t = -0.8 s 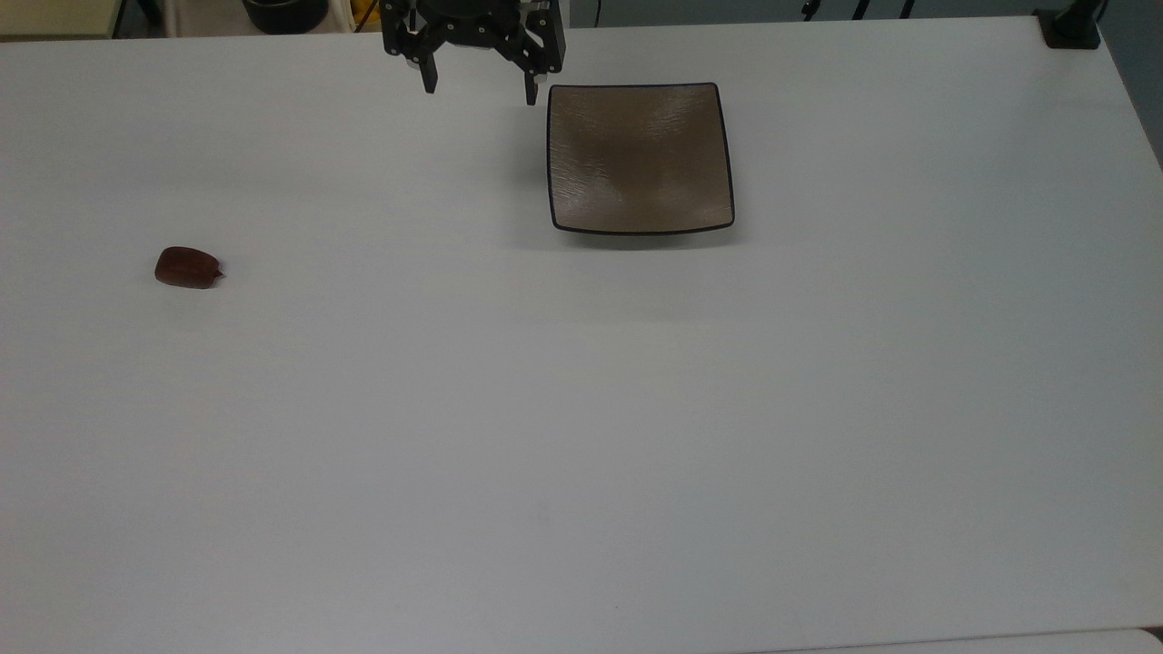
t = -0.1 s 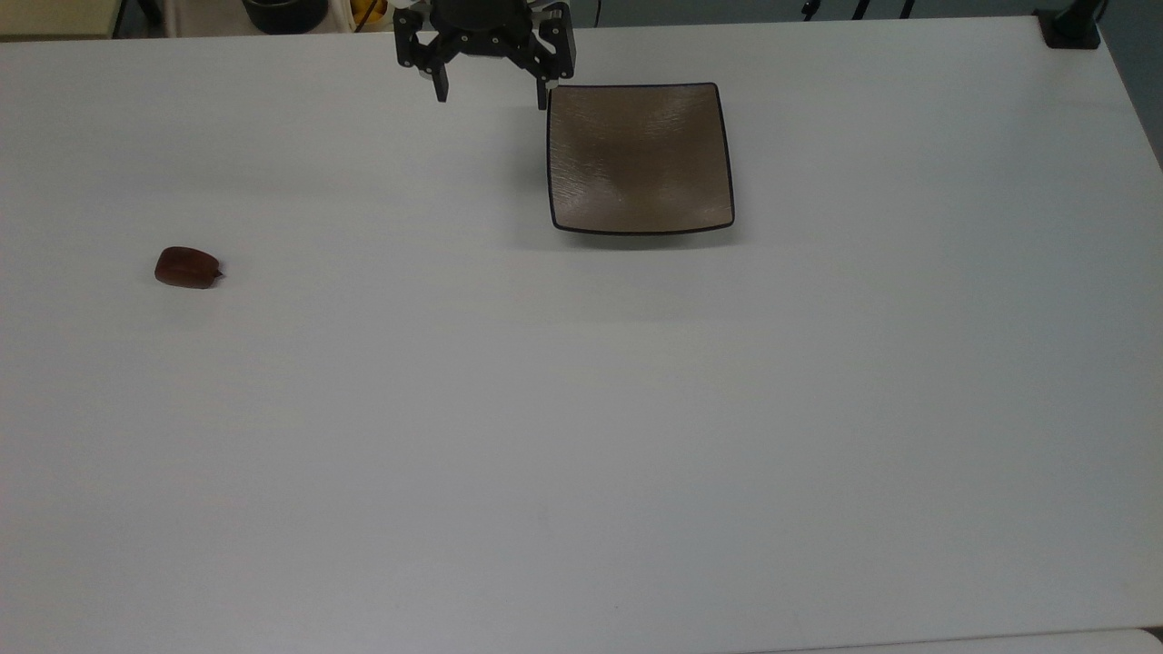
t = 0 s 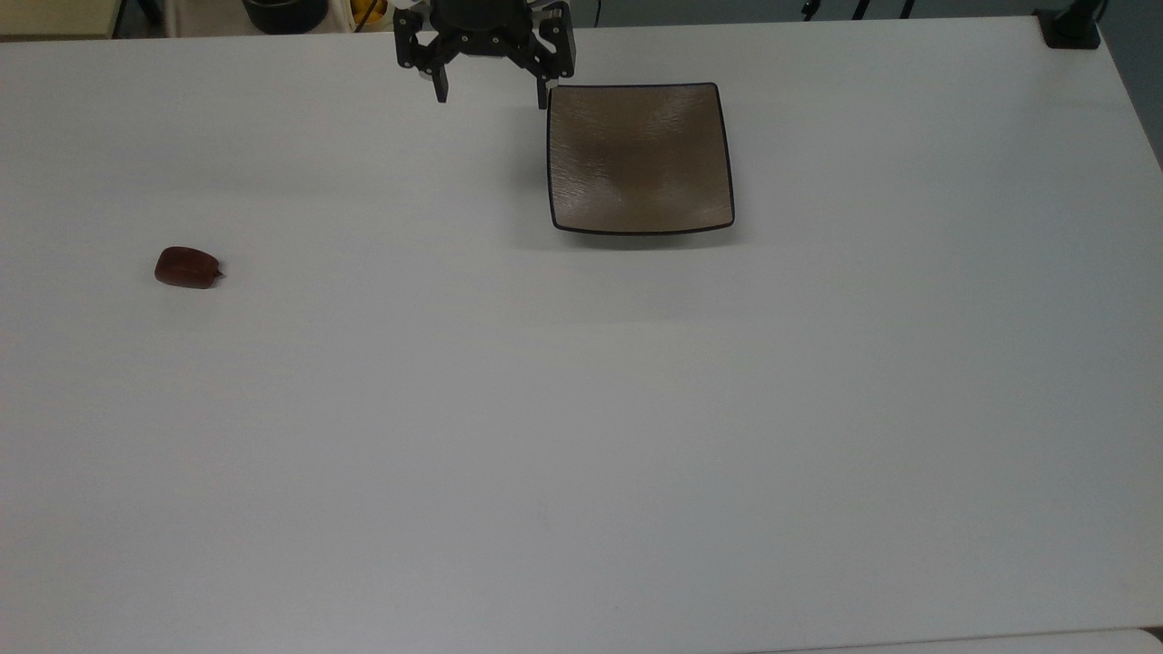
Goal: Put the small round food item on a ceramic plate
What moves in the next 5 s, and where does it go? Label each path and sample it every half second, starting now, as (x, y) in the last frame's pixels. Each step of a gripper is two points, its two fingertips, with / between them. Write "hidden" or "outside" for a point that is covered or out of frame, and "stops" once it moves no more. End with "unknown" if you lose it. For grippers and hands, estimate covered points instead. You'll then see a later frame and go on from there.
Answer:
dark red date: (189, 267) (189, 267) (189, 267) (189, 267) (189, 267) (189, 267) (189, 267) (189, 267) (186, 269) (185, 271) (199, 245)
gripper: (446, 96)/(538, 102) (428, 108)/(519, 91) (369, 114)/(452, 78) (292, 128)/(357, 76) (213, 199)/(269, 144) (159, 250)/(206, 194) (151, 276)/(195, 219) (157, 294)/(195, 239) (169, 283)/(182, 264) (177, 282)/(183, 273) (165, 260)/(172, 252)

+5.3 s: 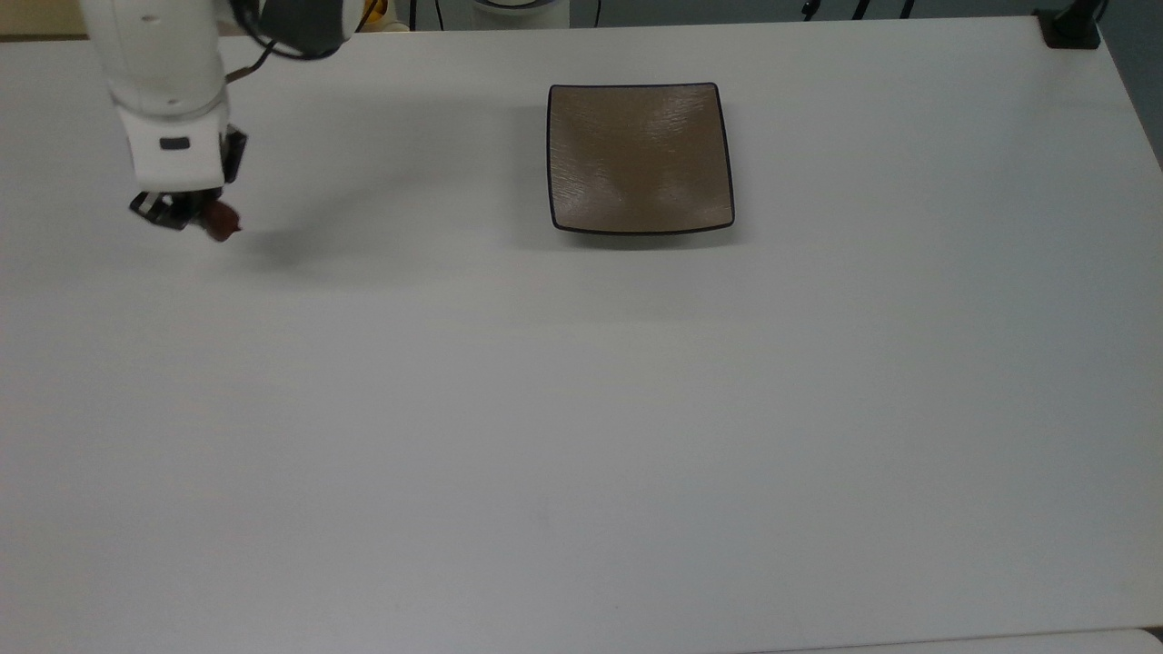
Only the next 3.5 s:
dark red date: (213, 216) (377, 178) (539, 159) (620, 140) stops
gripper: (195, 225)/(203, 217) (364, 179)/(375, 174) (527, 155)/(537, 152) (605, 133)/(623, 130) (591, 135)/(652, 123) (569, 133)/(647, 121) (510, 120)/(599, 122) (402, 81)/(493, 94)

